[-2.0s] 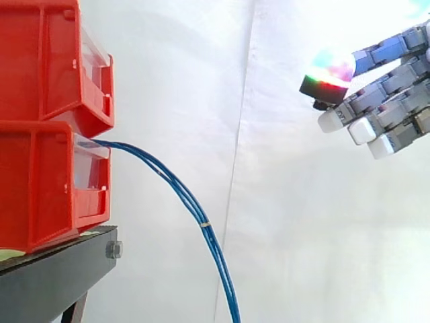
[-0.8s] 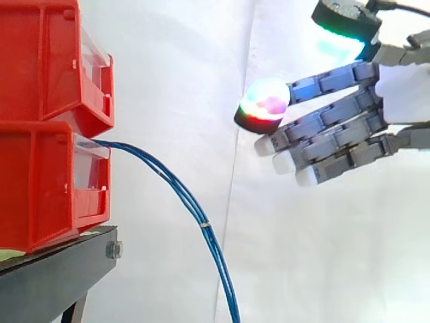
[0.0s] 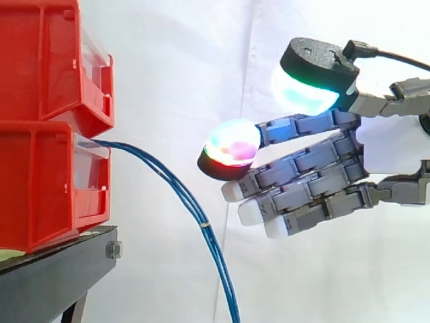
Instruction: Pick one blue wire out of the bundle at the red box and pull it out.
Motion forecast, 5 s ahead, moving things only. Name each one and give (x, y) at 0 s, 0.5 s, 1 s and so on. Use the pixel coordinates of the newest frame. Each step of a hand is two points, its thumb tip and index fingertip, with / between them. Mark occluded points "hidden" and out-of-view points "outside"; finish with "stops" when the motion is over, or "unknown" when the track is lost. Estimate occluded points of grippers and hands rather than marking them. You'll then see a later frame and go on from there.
blue wire: (193, 204) (193, 204) (192, 204) (191, 204) (190, 204) (190, 204) (190, 204) (189, 204) (195, 202) (203, 199) (245, 180)
blue wire: (197, 203) (197, 203) (195, 203) (194, 203) (194, 203) (193, 203) (193, 203) (193, 203) (197, 201) (205, 197) (245, 179)
blue wire: (189, 207) (189, 207) (187, 207) (186, 207) (185, 207) (185, 207) (184, 207) (184, 207) (189, 205) (197, 202) (244, 186)
five-fingered robot hand: (294, 92)/(226, 148) (280, 140)/(212, 190) (266, 175)/(199, 220) (257, 196)/(199, 233) (252, 214)/(205, 241) (245, 224)/(206, 247) (238, 225)/(197, 251) (234, 226)/(192, 255) (234, 224)/(193, 252) (234, 220)/(198, 244) (273, 191)/(241, 217)

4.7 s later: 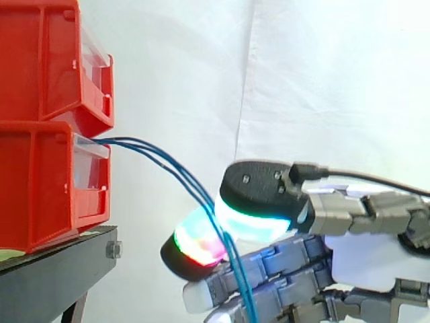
blue wire: (206, 197) (271, 168) (281, 149) (277, 133) (273, 125) (273, 123) (272, 122) (272, 123) (270, 123) (267, 116) (267, 118)
blue wire: (208, 196) (270, 167) (279, 151) (275, 139) (273, 131) (272, 128) (272, 127) (272, 129) (269, 128) stops
blue wire: (200, 201) (273, 176) (240, 190) (181, 212) (186, 207) stops
five-fingered robot hand: (234, 218)/(200, 240) (300, 173)/(269, 202) (331, 159)/(301, 188) (353, 152)/(324, 180) (372, 149)/(337, 176) (373, 147)/(341, 175) (373, 146)/(345, 175) (371, 144)/(347, 176) (365, 132)/(353, 173) (348, 112)/(356, 172) (368, 109)/(356, 174)

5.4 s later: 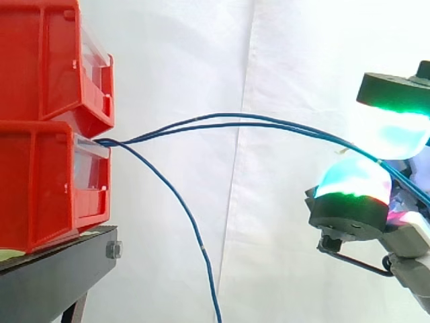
blue wire: (267, 118) (267, 118) (265, 116) (262, 107) (260, 98) (261, 93) (263, 92) (262, 90) (260, 90) (262, 91) (267, 104)
blue wire: (267, 125) (267, 127) (265, 125) (263, 116) (261, 108) (262, 103) (264, 101) (262, 102) (246, 123) (186, 210) (188, 208)
five-fingered robot hand: (369, 133)/(356, 174) (367, 136)/(355, 174) (368, 132)/(353, 166) (374, 117)/(356, 151) (380, 102)/(358, 136) (384, 101)/(357, 133) (386, 109)/(353, 137) (368, 84)/(355, 134) (391, 99)/(357, 133) (388, 108)/(359, 135) (385, 128)/(358, 153)

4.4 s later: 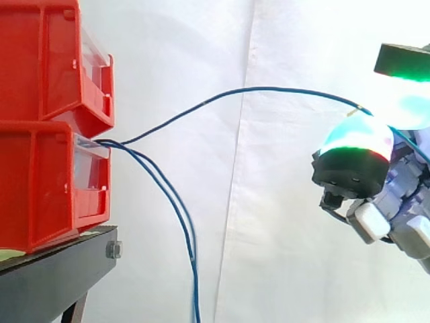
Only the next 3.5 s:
blue wire: (261, 88) (266, 101) (270, 115) (272, 120) (271, 115) stops
blue wire: (185, 211) (188, 208) (190, 205) (196, 203) stops
blue wire: (179, 215) (182, 212) (185, 209) (191, 207) stops
five-fingered robot hand: (388, 104)/(359, 132) (385, 124)/(358, 149) (383, 143)/(358, 167) (378, 151)/(355, 174) (374, 144)/(352, 167) stops

